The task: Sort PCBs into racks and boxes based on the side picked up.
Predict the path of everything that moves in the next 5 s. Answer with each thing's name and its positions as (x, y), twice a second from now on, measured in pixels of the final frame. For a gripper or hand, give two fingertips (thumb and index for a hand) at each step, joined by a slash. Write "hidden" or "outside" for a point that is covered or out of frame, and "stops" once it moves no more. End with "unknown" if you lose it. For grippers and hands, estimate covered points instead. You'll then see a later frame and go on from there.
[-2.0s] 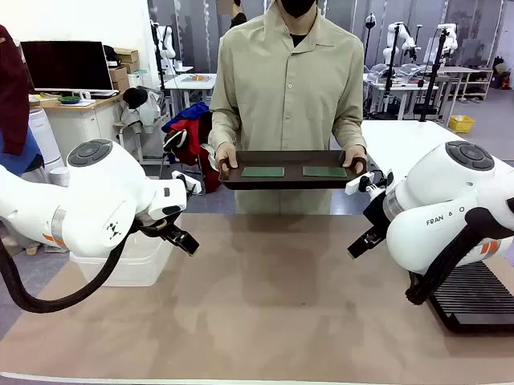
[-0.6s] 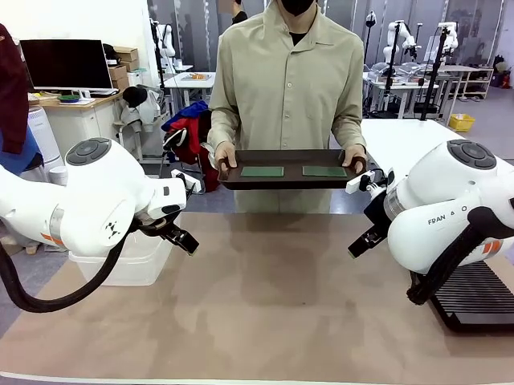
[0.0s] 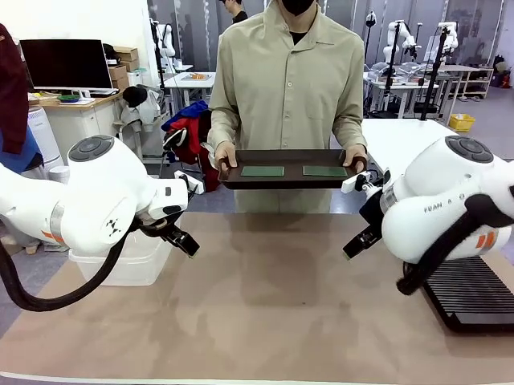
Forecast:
robot's left gripper: (192, 254)/(167, 238) (194, 254)/(175, 236) (176, 219)/(165, 198) (176, 219)/(164, 198) (171, 195)/(162, 178) (171, 166)/(165, 150) (169, 164)/(164, 144) (169, 164)/(164, 144) (167, 149)/(157, 132) stops
robot's right gripper: (372, 240)/(347, 256) (368, 235)/(348, 246) (375, 201)/(358, 210) (375, 202)/(358, 212) (374, 169)/(361, 182) (388, 121)/(379, 134) (407, 106)/(396, 118) (403, 107)/(392, 118) (403, 106)/(392, 118) (403, 106)/(392, 118) (407, 106)/(395, 118)

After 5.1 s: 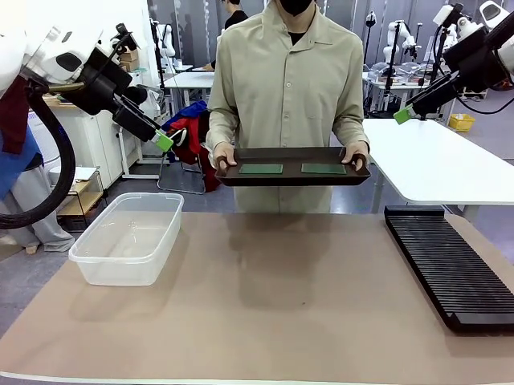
dark brown tray: (293, 167) (292, 165) (292, 163) (283, 165) (274, 167) (259, 170) (249, 169) (260, 168) (266, 168) (268, 169) (270, 169)
green circuit board: (324, 168) (323, 168) (323, 164) (309, 140) (365, 120) (367, 152) (364, 151) (367, 151) (369, 151) (371, 152) (373, 153)
green circuit board: (261, 168) (260, 167) (260, 164) (254, 165) (246, 167) (232, 169) (223, 170) (232, 169) (238, 169) (240, 170) (243, 170)
hand on the left: (234, 164)/(225, 171) (234, 162)/(224, 168) (234, 160)/(225, 167) (229, 160)/(218, 165) (223, 161)/(210, 166) (210, 162)/(198, 167) (200, 164)/(187, 169) (210, 164)/(197, 169) (215, 164)/(202, 169) (216, 164)/(204, 170) (218, 164)/(206, 170)
hand on the right: (343, 162)/(357, 169) (348, 158)/(364, 167) (322, 164)/(332, 166) (315, 134)/(320, 139) (366, 114)/(362, 125) (364, 145)/(373, 151) (359, 145)/(369, 150) (362, 145)/(372, 150) (364, 146)/(374, 150) (366, 147)/(376, 150) (369, 148)/(377, 151)
robot's right gripper: (408, 107)/(396, 118) (409, 107)/(398, 119) (410, 107)/(398, 119) (410, 107)/(398, 119) (410, 107)/(398, 119) (410, 107)/(398, 119) (410, 107)/(398, 119) (410, 107)/(398, 119) (423, 112)/(407, 116) (439, 142)/(421, 126) (432, 152)/(416, 128)

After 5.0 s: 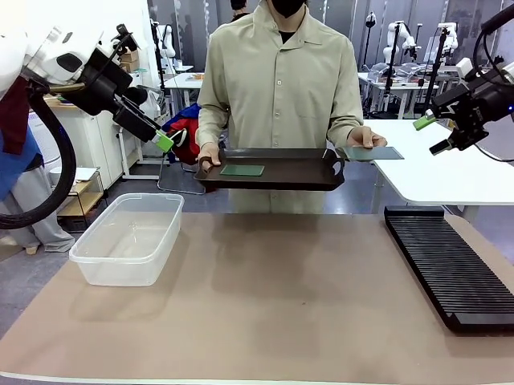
hand on the right: (369, 148)/(377, 151) (370, 148)/(379, 152) (370, 148)/(379, 152) (371, 149)/(380, 152) (371, 150)/(380, 153) (372, 149)/(380, 152) (372, 147)/(381, 150) (371, 145)/(380, 148) (370, 145)/(380, 149) (369, 144)/(379, 148) (353, 146)/(366, 151)
robot's right gripper: (432, 152)/(416, 128) (421, 151)/(408, 123) (406, 162)/(397, 129) (396, 167)/(391, 132) (390, 169)/(388, 134) (380, 154)/(380, 139) (383, 149)/(384, 144) (383, 149)/(383, 148) stops

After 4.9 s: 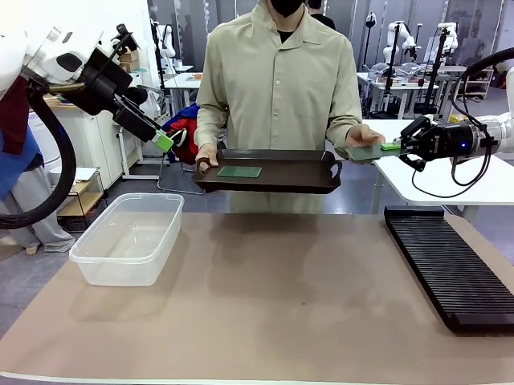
dark brown tray: (267, 171) (256, 173) (267, 174) (279, 175) (282, 176) stops
green circuit board: (377, 152) (377, 152) (389, 148) (400, 145) (430, 141) (454, 138) (456, 143) (457, 148) (460, 160) (462, 172) (459, 181)
green circuit board: (239, 172) (228, 175) (239, 175) (249, 175) (252, 176) stops
hand on the left: (215, 165)/(203, 171) (202, 169)/(191, 174) (213, 168)/(202, 174) (224, 167)/(213, 173) (226, 167)/(216, 174) stops
hand on the right: (363, 140)/(377, 145) (314, 166)/(321, 176) (325, 166)/(332, 177) (337, 167)/(343, 178) (340, 168)/(347, 179) stops
robot's right gripper: (383, 150)/(383, 149) (383, 150)/(383, 149) (383, 150)/(383, 149) (409, 142)/(409, 142) (448, 136)/(448, 135) (461, 133)/(462, 132) (457, 134)/(458, 134) (464, 143)/(465, 143) (477, 152)/(477, 152) (472, 168)/(473, 168) (466, 179)/(467, 179)

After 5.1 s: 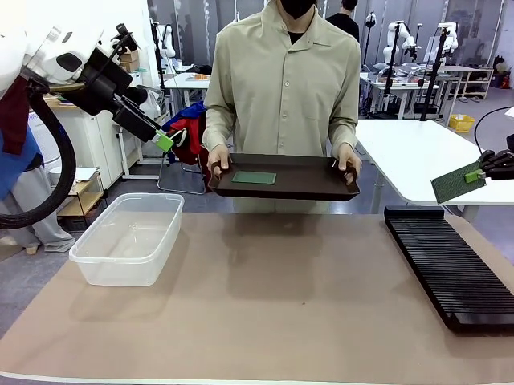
green circuit board: (459, 182) (459, 183) (456, 190) (449, 201) (444, 208) (438, 215) (433, 219) (431, 219) (431, 221) (431, 223) (430, 225)
robot's right gripper: (466, 179)/(467, 179) (467, 178)/(468, 178) (464, 188)/(465, 188) (456, 198)/(456, 199) (446, 208)/(446, 208) (444, 215)/(444, 216) (440, 216)/(440, 217) (438, 219)/(438, 219) (438, 220)/(439, 220) (438, 222)/(438, 222) (437, 225)/(437, 226)

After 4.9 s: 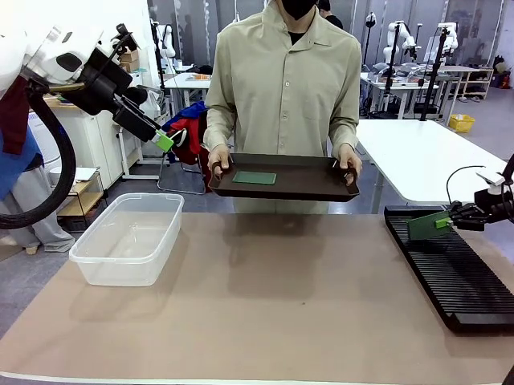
robot's right gripper: (437, 225)/(437, 226) (437, 225)/(437, 226) (439, 230)/(443, 234) (437, 229)/(451, 241) (440, 221)/(457, 236) (449, 210)/(463, 226) (446, 214)/(461, 230) (445, 193)/(458, 209) (444, 179)/(449, 195) (457, 169)/(466, 181) (458, 167)/(465, 179)

